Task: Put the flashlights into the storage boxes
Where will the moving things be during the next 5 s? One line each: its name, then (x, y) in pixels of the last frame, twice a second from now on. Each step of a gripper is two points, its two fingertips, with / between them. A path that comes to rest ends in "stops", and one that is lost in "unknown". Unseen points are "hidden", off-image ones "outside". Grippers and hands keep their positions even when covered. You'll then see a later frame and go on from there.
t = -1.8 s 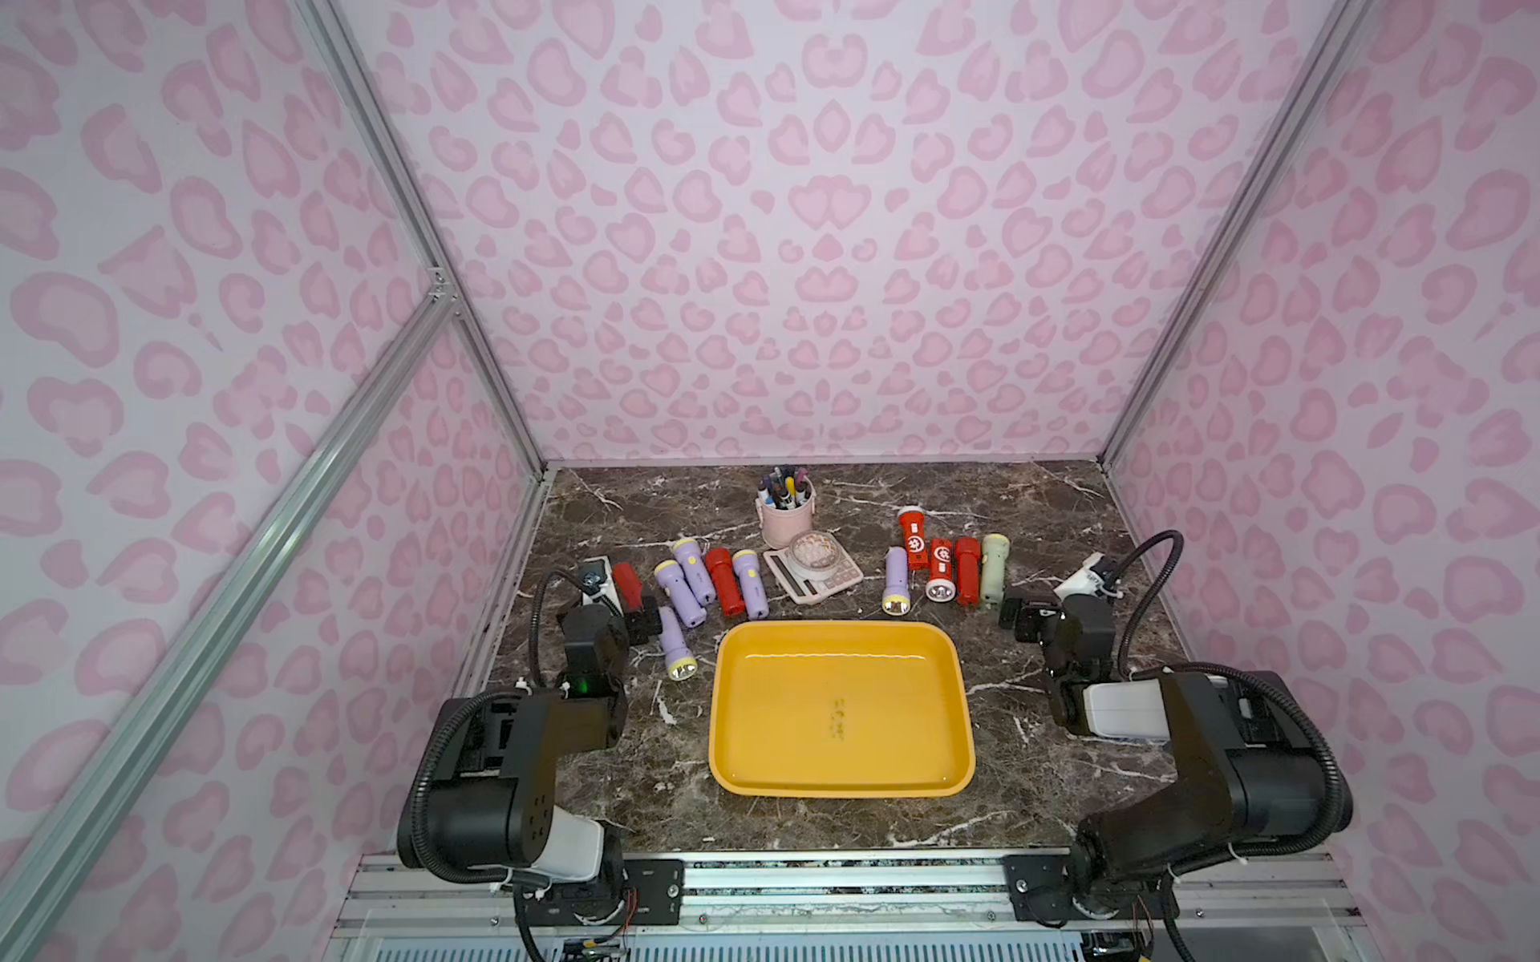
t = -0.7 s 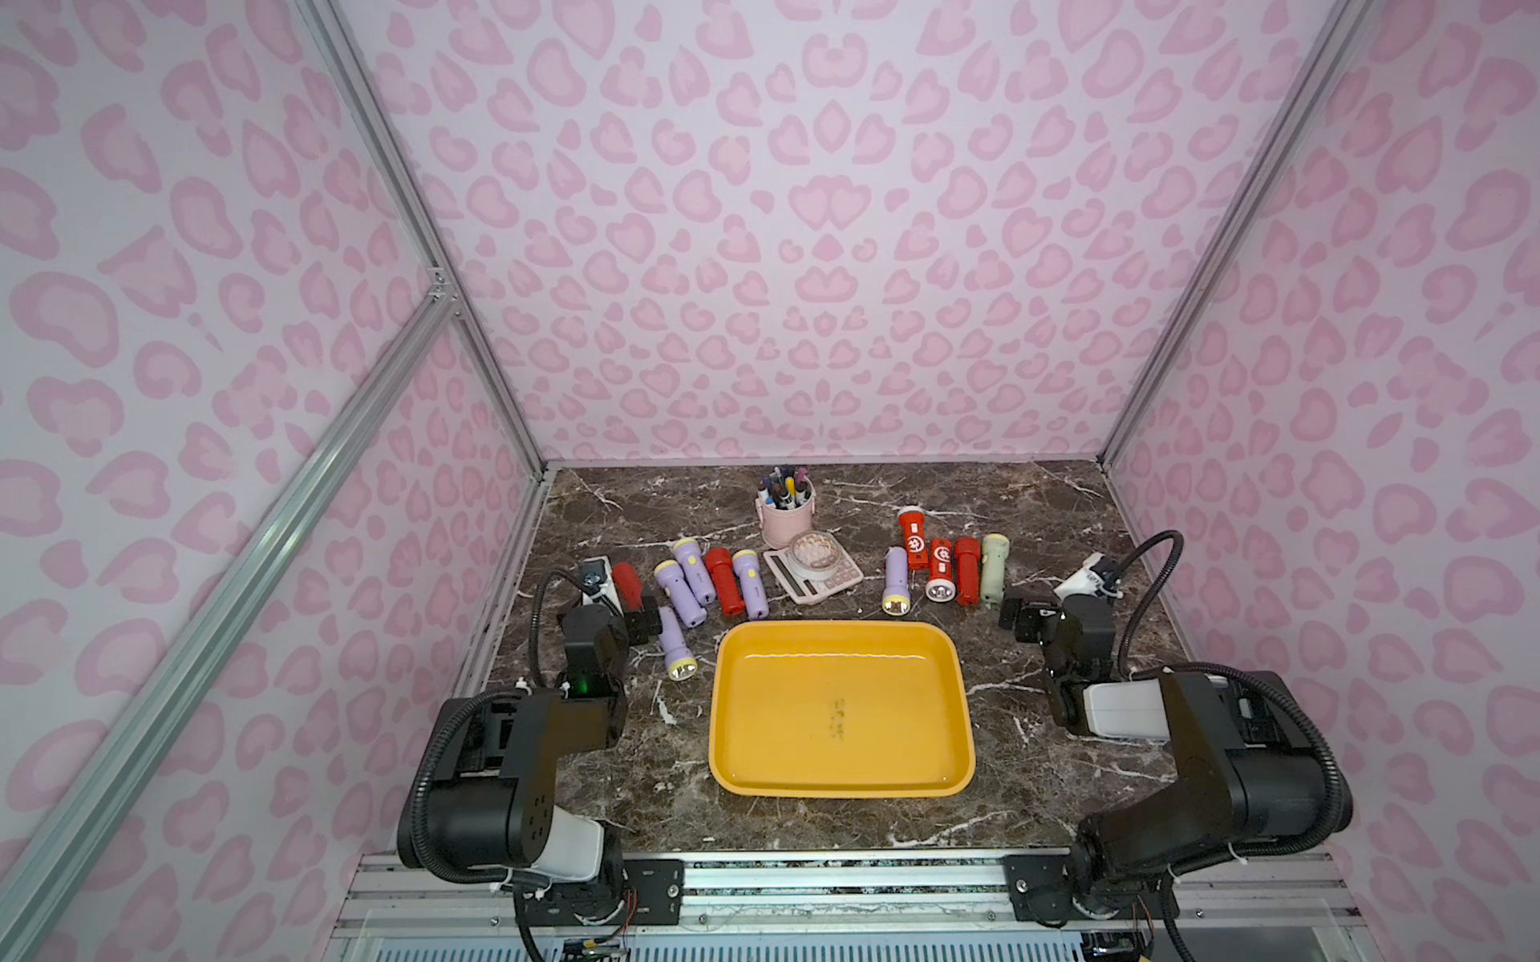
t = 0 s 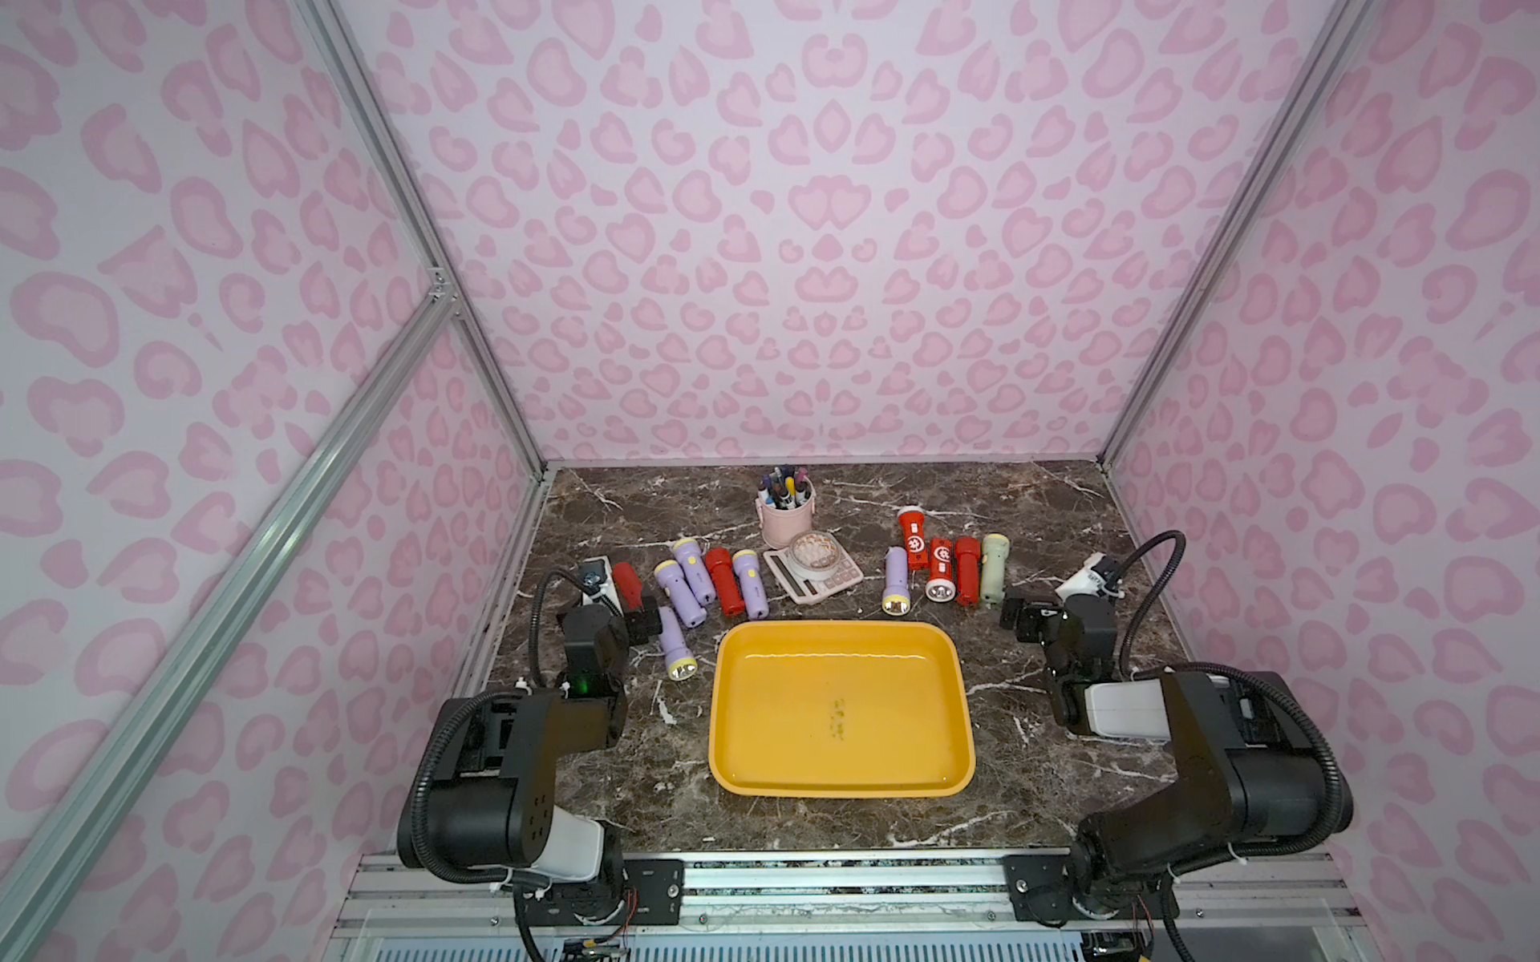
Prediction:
robot's left gripper: (588, 595)/(646, 586) (588, 589)/(648, 582) (593, 535)/(655, 533) (709, 511)/(764, 524) (829, 515)/(877, 541) (877, 533)/(921, 563) (882, 540)/(926, 570) (882, 546)/(926, 576) (883, 554)/(927, 584) (880, 557)/(924, 587) (883, 573)/(927, 609)
robot's right gripper: (1022, 569)/(1058, 605) (1020, 570)/(1055, 605) (1041, 527)/(1077, 568) (1029, 502)/(1058, 553) (1012, 525)/(1031, 566) (1003, 546)/(1022, 585) (999, 548)/(1015, 581) (992, 561)/(1009, 594) (991, 568)/(1003, 591) (994, 569)/(1004, 588) (990, 555)/(1001, 575)

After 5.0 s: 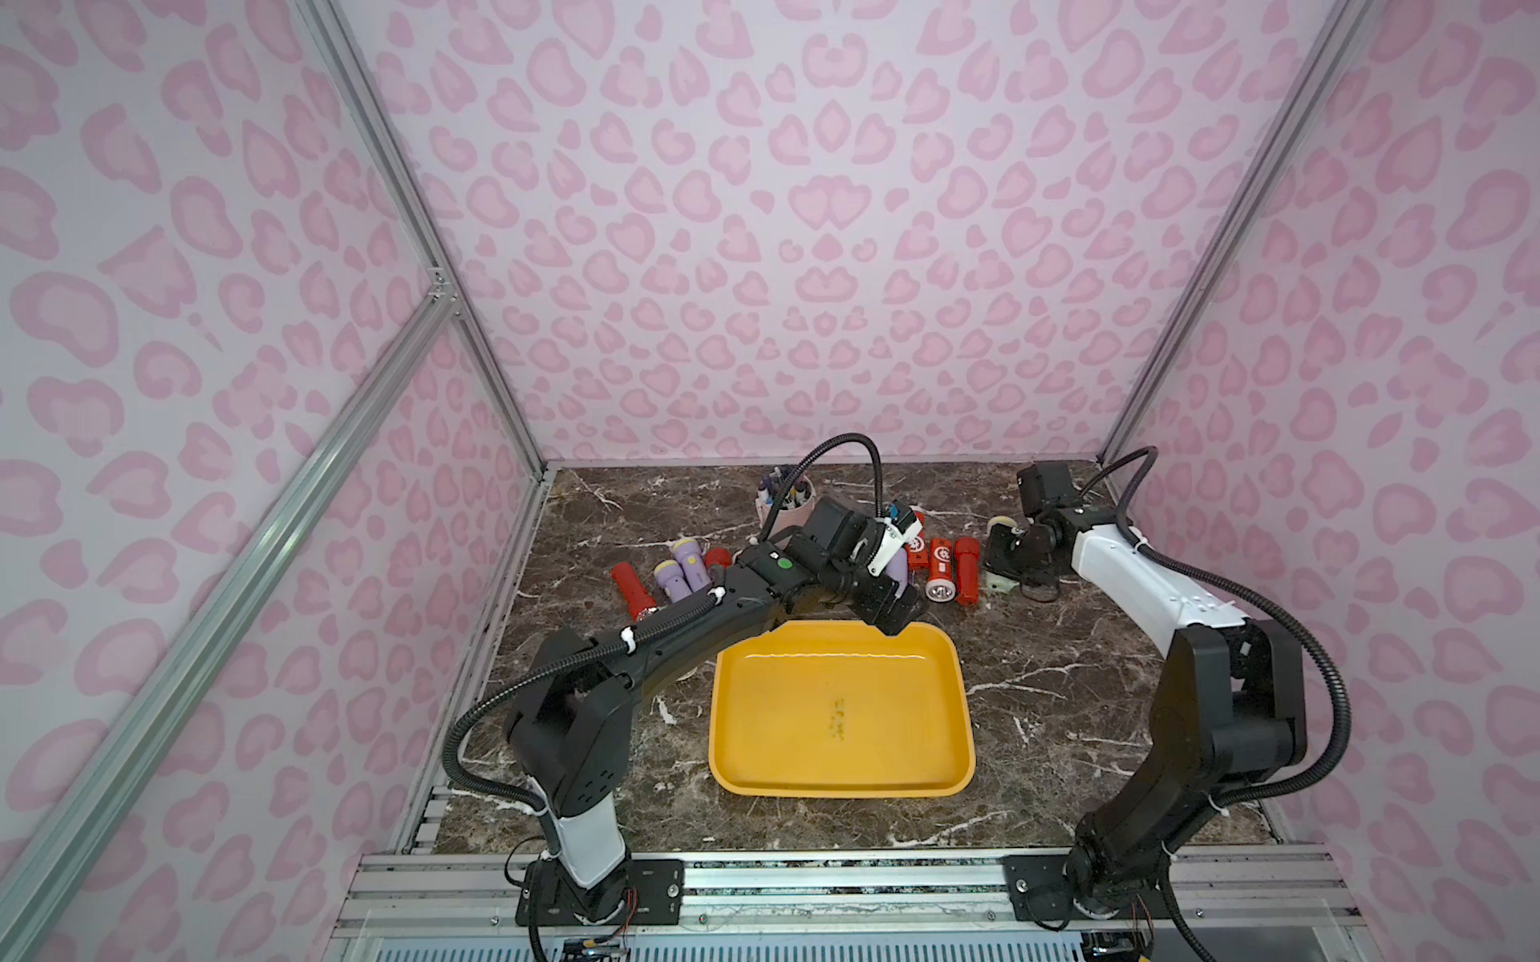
pale green flashlight: (1001, 553) (970, 609) (946, 666) (934, 678) (926, 685) stops
robot's left gripper: (883, 573)/(927, 609) (857, 609)/(903, 647) (841, 622)/(891, 659) (832, 623)/(884, 660) (826, 626)/(878, 662) (824, 624)/(876, 660) (849, 608)/(900, 646) (912, 574)/(957, 616) (926, 577)/(966, 619) (919, 575)/(959, 614) (912, 581)/(952, 619)
robot's right gripper: (990, 555)/(1001, 575) (950, 607)/(965, 627) (935, 670)/(953, 689) (921, 691)/(941, 709) (918, 684)/(937, 702) (912, 671)/(939, 694) (954, 592)/(982, 626) (985, 574)/(1005, 608) (973, 559)/(990, 587) stops

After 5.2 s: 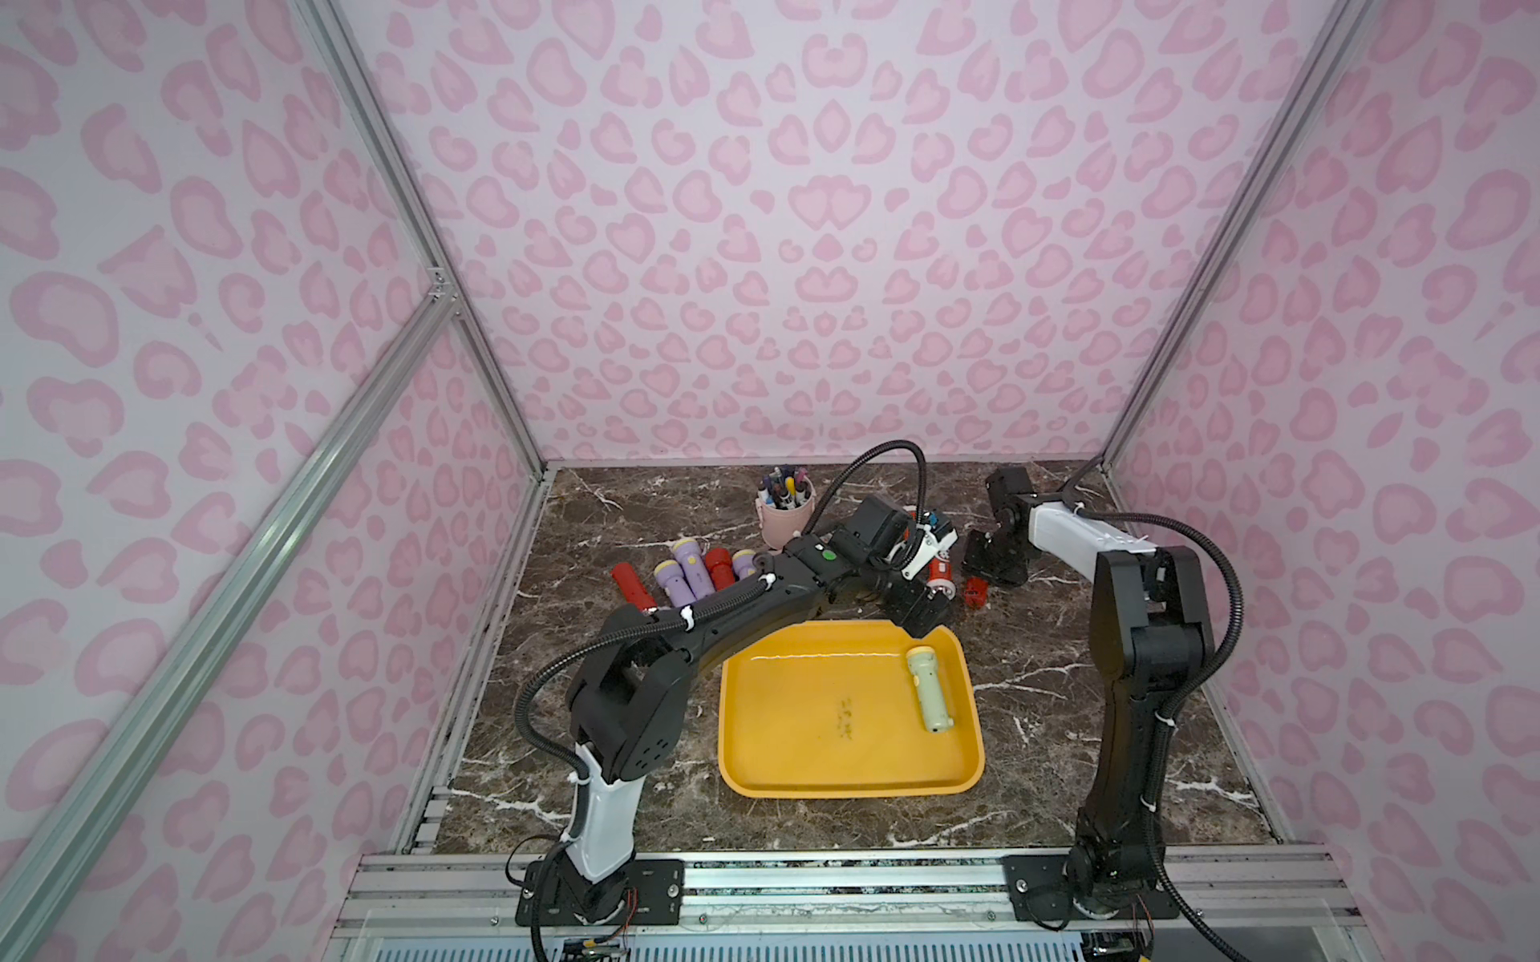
plain red flashlight: (975, 572) (977, 572) (977, 572) (985, 572) (975, 584) (939, 645) (910, 674) (907, 688) stops
robot's left gripper: (910, 578)/(951, 616) (898, 579)/(940, 617) (891, 579)/(934, 618) (881, 585)/(923, 625) (867, 586)/(911, 626) (824, 605)/(873, 642) (782, 628)/(836, 660) (775, 629)/(831, 659) (779, 627)/(834, 658) (786, 618)/(841, 650) (839, 582)/(889, 617)
robot's right gripper: (968, 568)/(981, 589) (970, 569)/(980, 585) (972, 573)/(983, 590) (978, 574)/(988, 591) (970, 575)/(983, 592) (924, 635)/(942, 651) (895, 673)/(913, 687) (894, 684)/(912, 698) (889, 674)/(914, 694) (889, 623)/(916, 648) (939, 557)/(959, 584)

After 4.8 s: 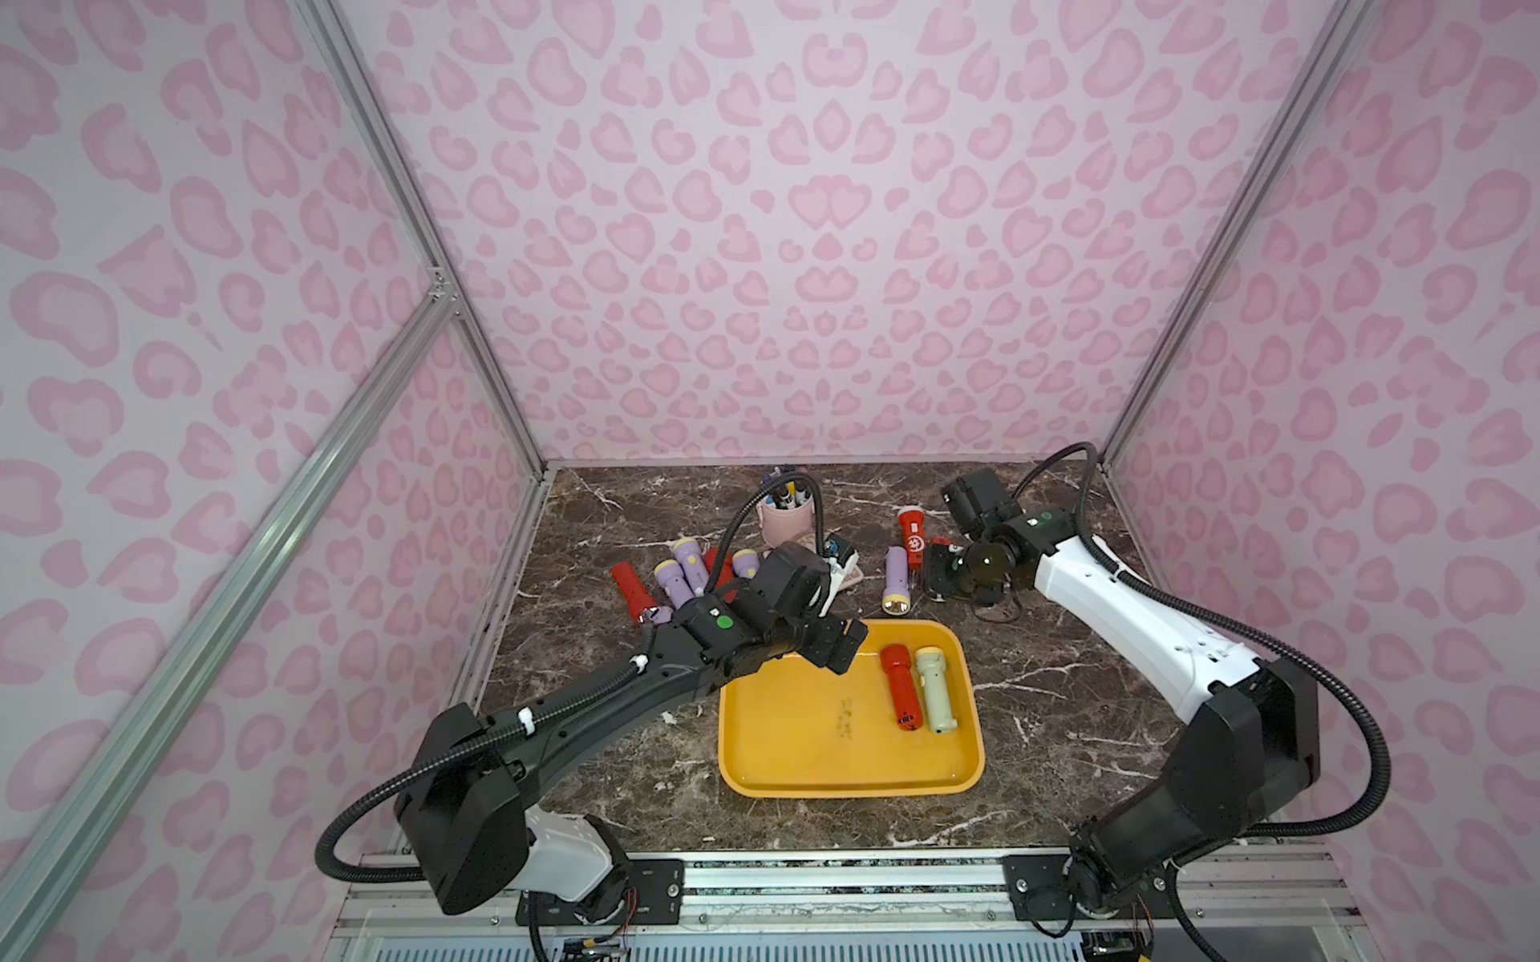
red flashlight with white head: (938, 568) (938, 568) (938, 568) (941, 569) (948, 571) (958, 566) (965, 563) (962, 582) (922, 626) (881, 662) (875, 684)
robot's left gripper: (812, 602)/(865, 636) (868, 550)/(916, 587) (858, 539)/(904, 573) (857, 540)/(901, 572) (857, 540)/(902, 570) (852, 541)/(898, 572) (848, 555)/(894, 587) (842, 577)/(895, 614) (806, 609)/(863, 646) (761, 635)/(819, 670) (750, 644)/(809, 678)
robot's right gripper: (922, 576)/(944, 603) (945, 540)/(962, 566) (936, 530)/(951, 552) (939, 544)/(954, 565) (945, 551)/(956, 566) (952, 546)/(963, 561) (966, 527)/(977, 543) (950, 547)/(964, 564) (909, 591)/(925, 608) (856, 627)/(873, 641) (862, 654)/(879, 666)

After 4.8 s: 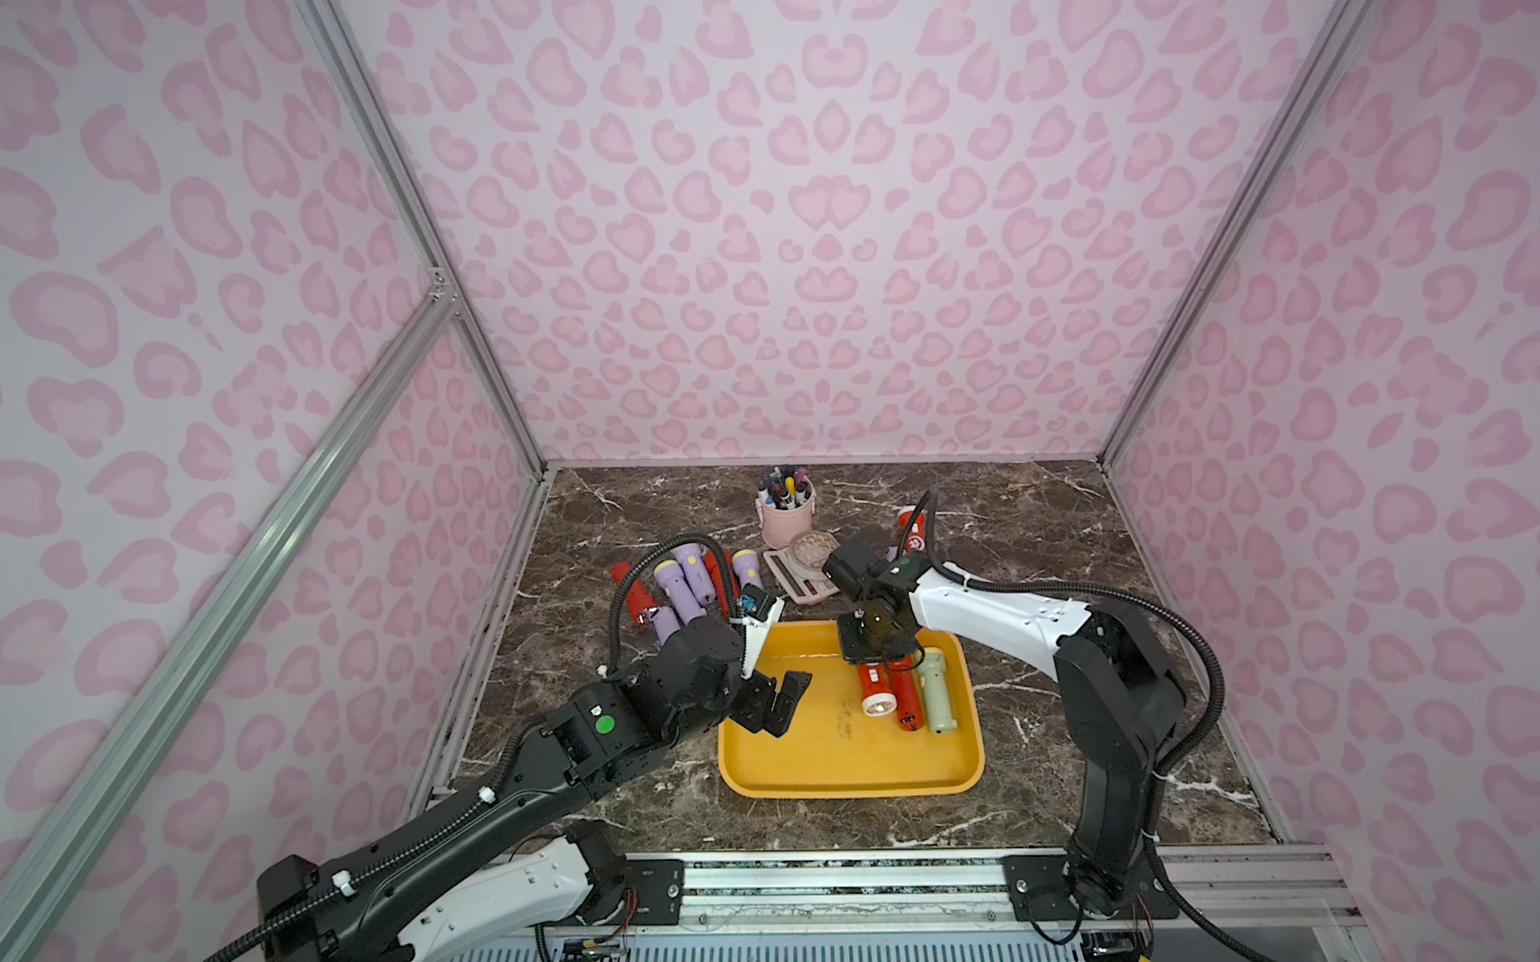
robot's left gripper: (750, 644)/(809, 678) (751, 645)/(810, 679) (753, 645)/(811, 680) (775, 629)/(831, 669) (826, 602)/(876, 648) (853, 558)/(901, 597) (851, 555)/(899, 592) (845, 553)/(893, 589) (837, 555)/(886, 591) (823, 565)/(872, 602) (785, 598)/(836, 636)
robot's right gripper: (855, 649)/(872, 661) (865, 653)/(883, 666) (860, 636)/(885, 654) (869, 571)/(893, 593) (893, 542)/(913, 563) (897, 540)/(915, 558) (891, 562)/(909, 579) (889, 565)/(905, 581) (888, 558)/(900, 570) (884, 544)/(897, 557) (865, 562)/(880, 575)

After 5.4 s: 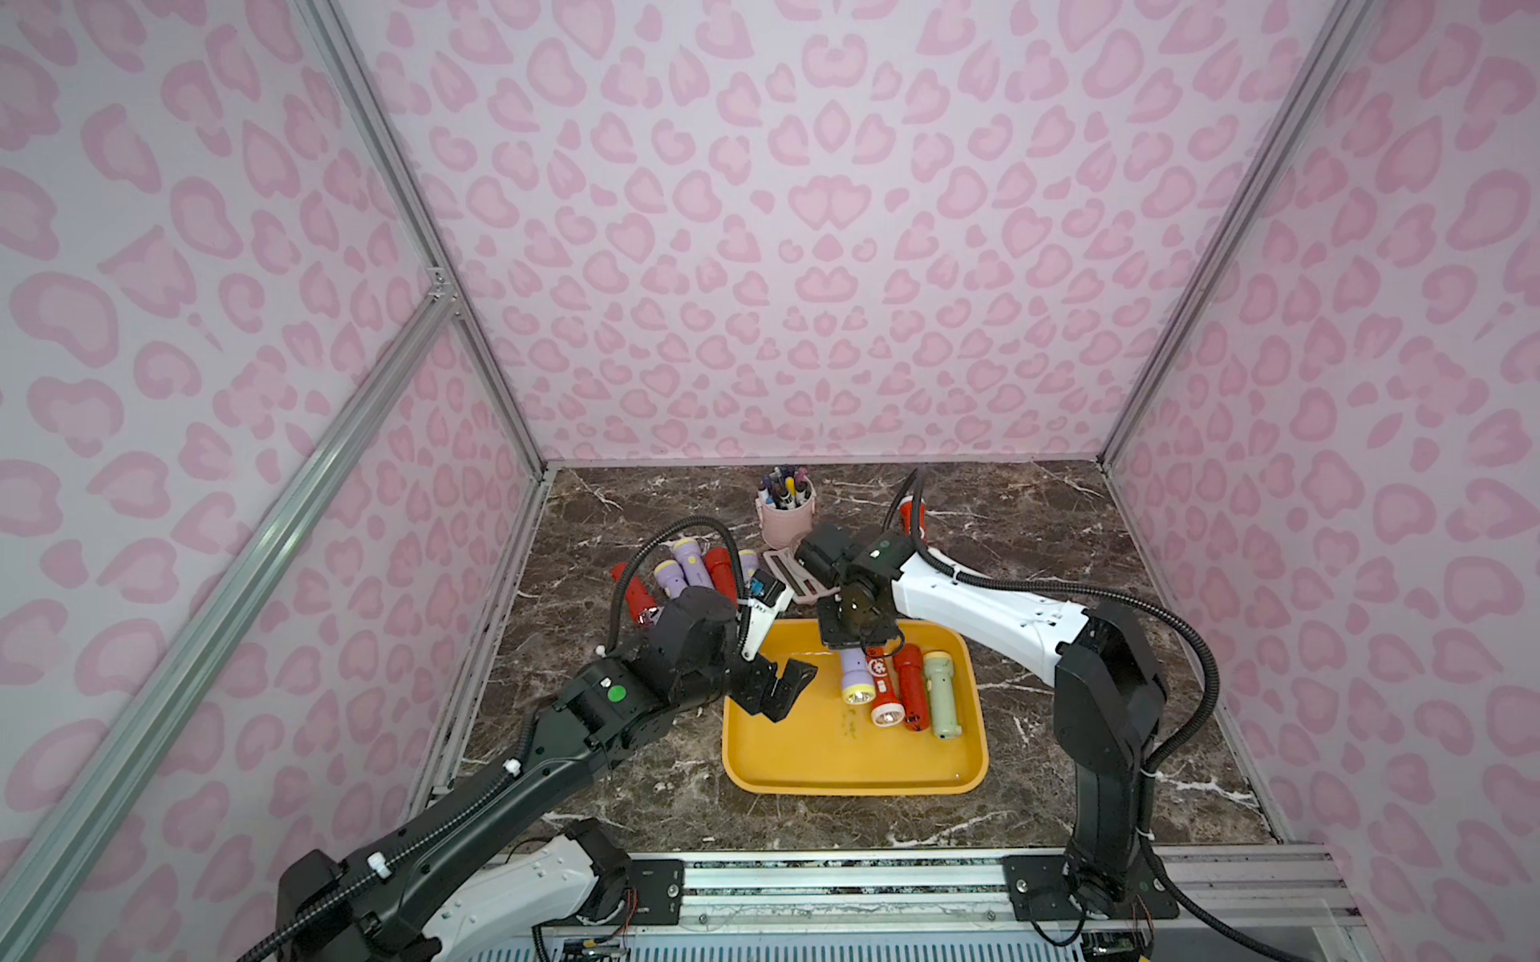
purple flashlight: (854, 669) (847, 702) stops
robot's left gripper: (763, 633)/(815, 672) (755, 674)/(805, 716) (749, 684)/(800, 725) (751, 677)/(802, 719) (763, 664)/(813, 708) (812, 602)/(862, 644) (839, 543)/(888, 578) (839, 539)/(887, 571) (837, 542)/(885, 572) (821, 554)/(870, 585) (784, 575)/(835, 609)
robot's right gripper: (839, 631)/(856, 644) (833, 669)/(849, 682) (840, 673)/(857, 686) (835, 660)/(858, 678) (832, 610)/(860, 634) (887, 561)/(908, 585) (907, 523)/(924, 543) (902, 523)/(920, 544) (905, 529)/(921, 548) (911, 532)/(922, 544) (896, 529)/(910, 542)

